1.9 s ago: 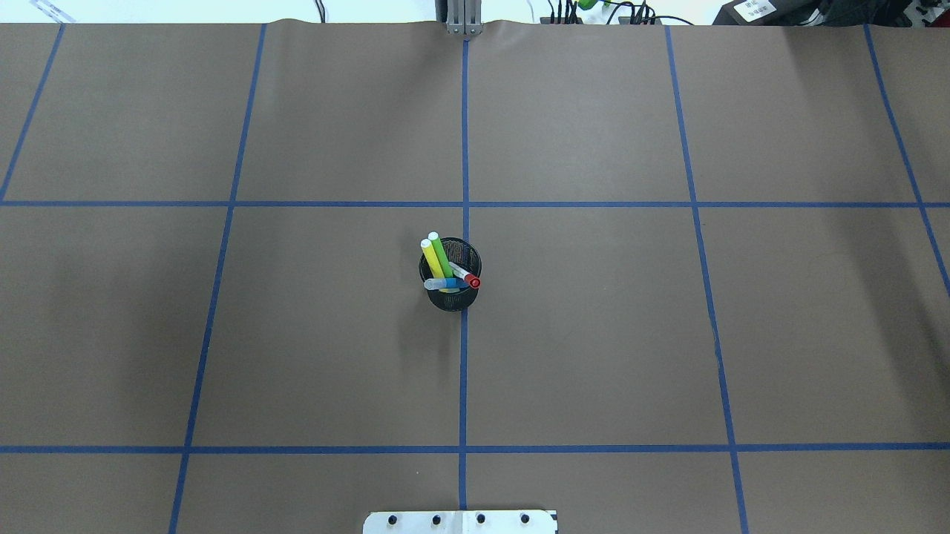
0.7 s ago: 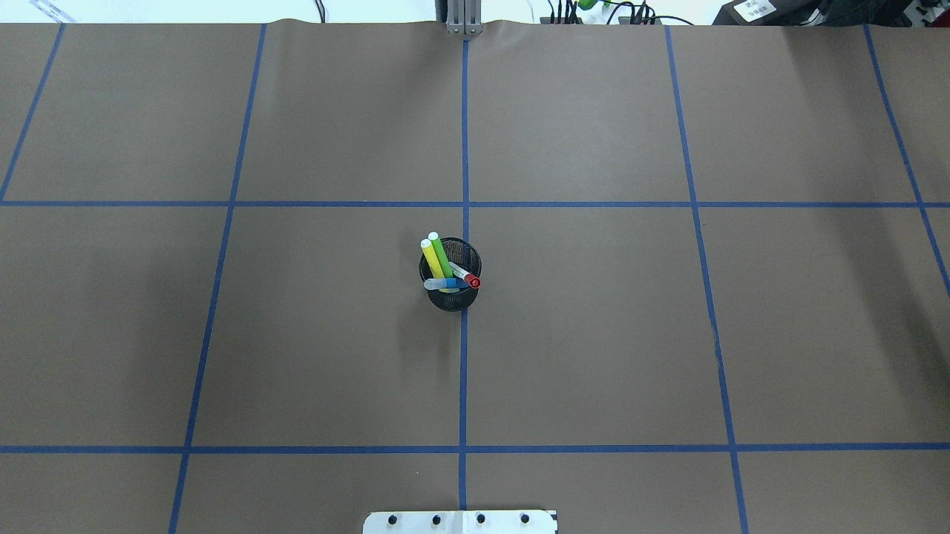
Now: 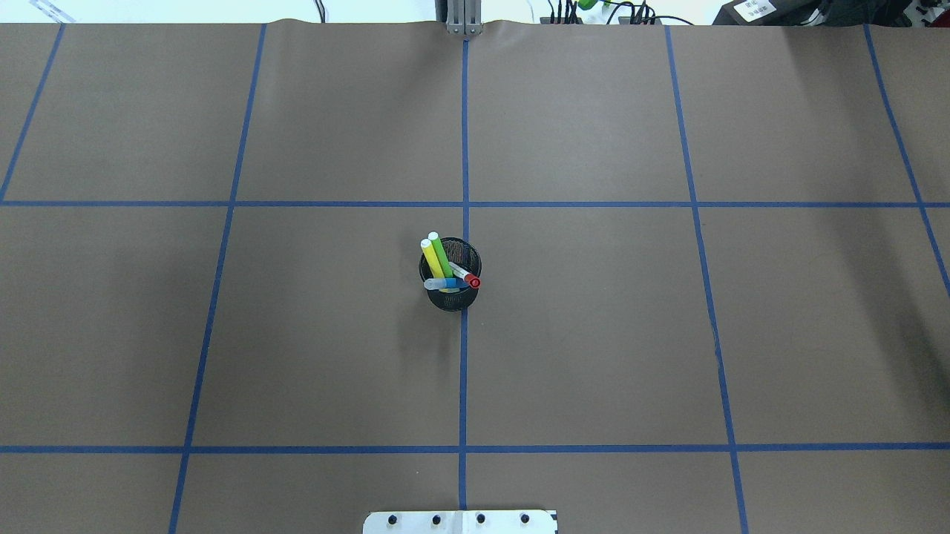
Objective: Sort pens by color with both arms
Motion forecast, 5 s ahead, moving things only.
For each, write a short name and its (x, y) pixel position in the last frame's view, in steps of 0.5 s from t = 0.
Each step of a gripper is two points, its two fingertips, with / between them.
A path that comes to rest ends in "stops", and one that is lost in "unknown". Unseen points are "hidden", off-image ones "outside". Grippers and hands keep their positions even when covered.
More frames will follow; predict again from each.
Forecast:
robot's right gripper: outside outside outside outside (858, 107)/(922, 112) (707, 113)/(770, 129) (578, 187)/(643, 198) (509, 237)/(575, 252) (448, 245)/(507, 281) (429, 258)/(477, 300) (425, 258)/(466, 294)

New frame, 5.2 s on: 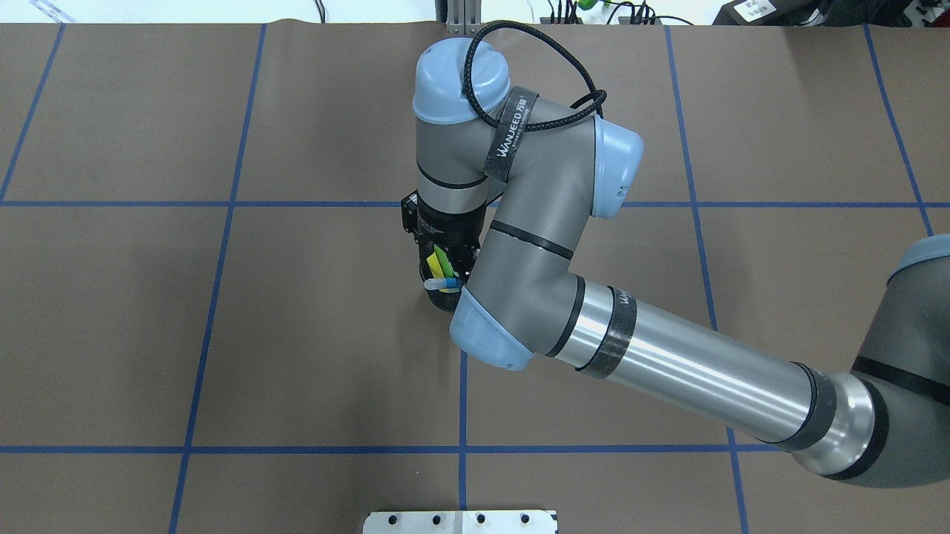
robot's right gripper: (426, 257)/(465, 292) (418, 254)/(455, 286) (421, 272)/(449, 296) (422, 276)/(449, 298) (423, 277)/(447, 296) (422, 283)/(443, 299) (421, 295)/(440, 309) (423, 294)/(441, 307) (426, 289)/(442, 300) (429, 291)/(438, 297) (422, 273)/(431, 279)

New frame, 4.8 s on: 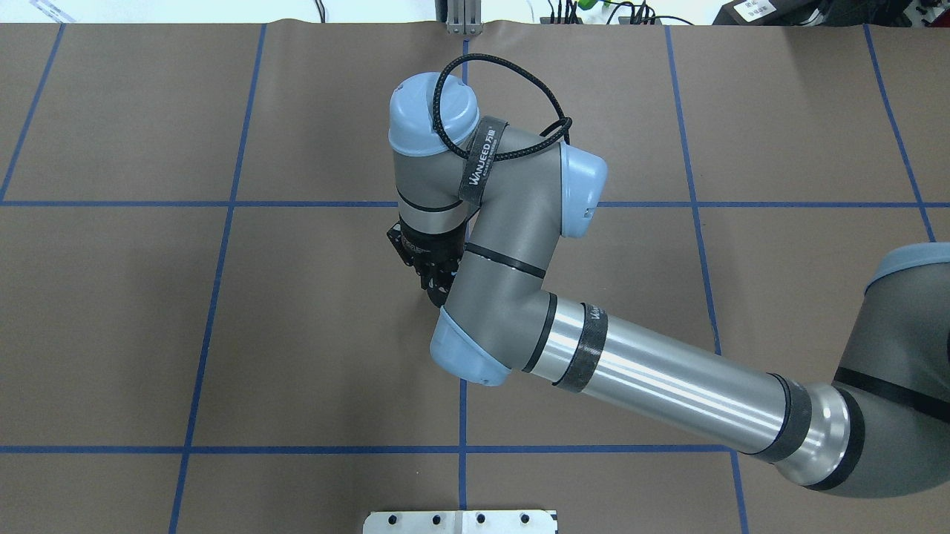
blue pen: hidden hidden (432, 206) (430, 195) (425, 199) (407, 219) (413, 229) (434, 220) (500, 185) (567, 149) hidden
white marker with red cap: hidden hidden (445, 248) (445, 248) (445, 248) (445, 248) hidden (451, 256) (455, 260) (459, 264) (460, 266)
robot's left gripper: outside outside outside outside outside (46, 31)/(109, 4) (78, 36)/(142, 11) (79, 35)/(143, 10) (117, 50)/(181, 25) (163, 60)/(226, 34) (238, 85)/(298, 51)
robot's right gripper: (428, 286)/(437, 292) (407, 248)/(417, 255) (407, 223)/(417, 232) (411, 198)/(423, 207) (406, 202)/(418, 209) (386, 221)/(399, 227) (391, 230)/(403, 236) (412, 231)/(423, 236) (428, 218)/(440, 224) (519, 161)/(531, 167) (638, 111)/(651, 112)

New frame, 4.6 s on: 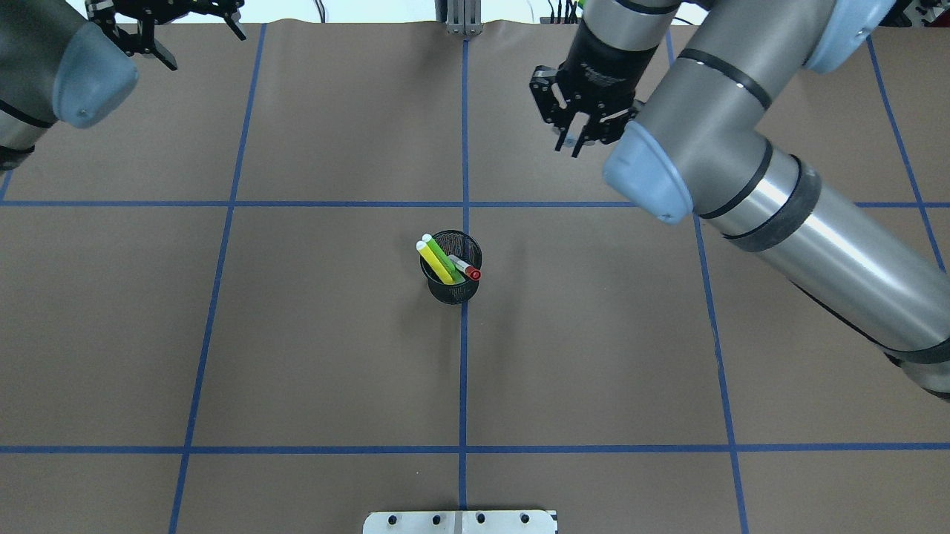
blue pen: (585, 139) hidden hidden hidden hidden hidden (573, 157) stops
robot's left gripper: (180, 65)/(243, 37) (270, 101)/(328, 65) (380, 204)/(432, 165) (430, 287)/(478, 251) (450, 302)/(491, 269) (457, 289)/(489, 263) (464, 283)/(482, 268) (470, 277)/(479, 270) (483, 265)/(493, 258) (501, 220)/(513, 212) (530, 149)/(541, 143)
robot's right gripper: (561, 147)/(573, 151) (641, 112)/(652, 111) (630, 96)/(640, 96) (609, 120)/(619, 121) (587, 142)/(597, 143) (573, 153)/(584, 154) (576, 126)/(619, 132) (672, 99)/(725, 114) (705, 57)/(759, 77) (744, 41)/(809, 51) (784, 52)/(856, 50)

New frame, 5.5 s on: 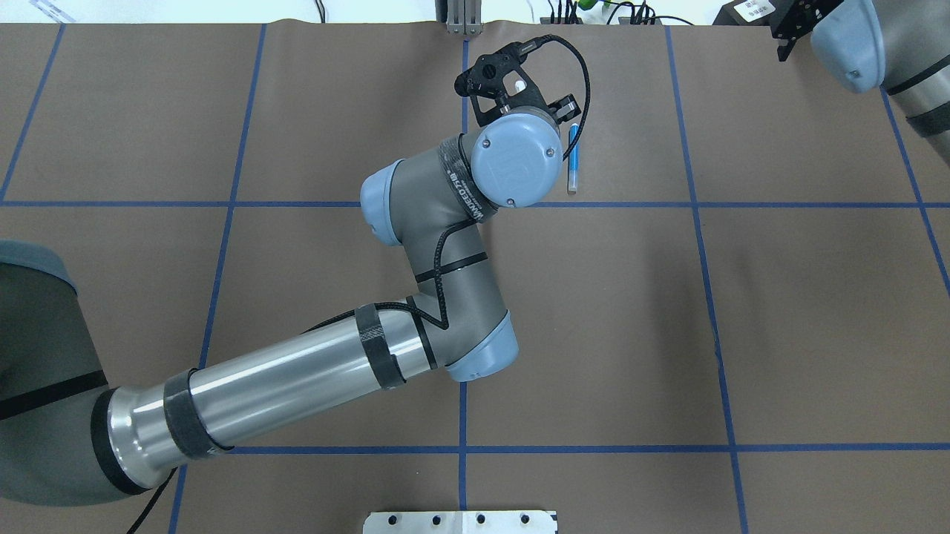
robot's left gripper: (529, 124)/(539, 118) (529, 118)/(540, 112) (525, 115)/(579, 92) (447, 96)/(512, 79) (273, 127)/(343, 117) (140, 151)/(209, 150) (27, 151)/(95, 158) outside/(19, 180) outside stops
robot's right gripper: (782, 59)/(852, 55) (775, 62)/(842, 58) (773, 62)/(840, 59) (717, 71)/(783, 77) (608, 56)/(673, 77) (482, 133)/(546, 141) (450, 180)/(510, 168) (432, 218)/(478, 201) (428, 232)/(470, 215) (451, 238)/(483, 223) (455, 246)/(486, 232)

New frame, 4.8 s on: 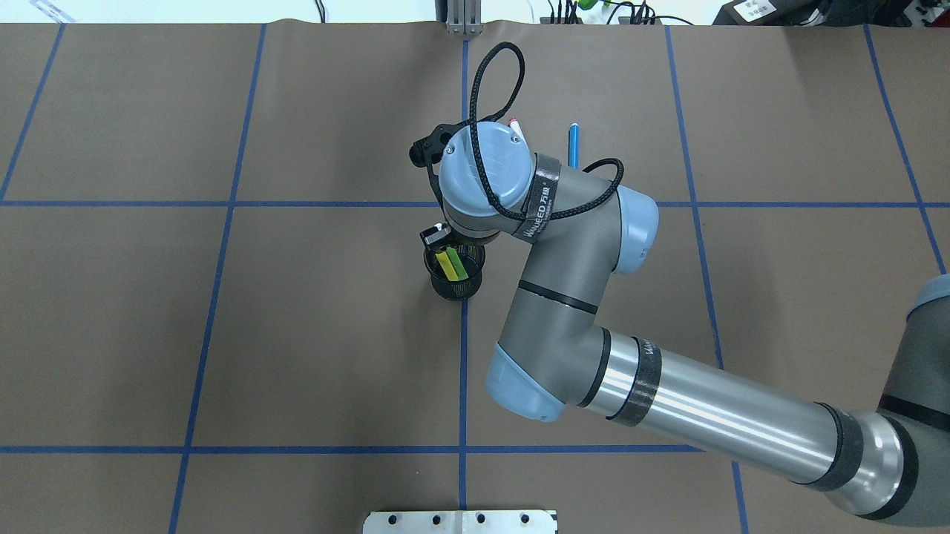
green pen: (451, 252) (451, 252) (451, 252) (451, 252) (452, 252) (453, 252) (453, 252) (454, 246) (456, 235) (481, 178) (483, 123)
robot's left gripper: outside outside outside outside outside outside outside outside outside/(3, 150) (5, 94)/(78, 85) (168, 89)/(240, 71)
robot's right gripper: (453, 241)/(485, 227) (451, 250)/(480, 237) (451, 250)/(473, 239) (440, 243)/(461, 233) (435, 235)/(456, 226) (430, 232)/(452, 222) (434, 234)/(455, 224) (438, 232)/(448, 228) (442, 208)/(452, 204) (469, 140)/(481, 137) (514, 12)/(527, 11)

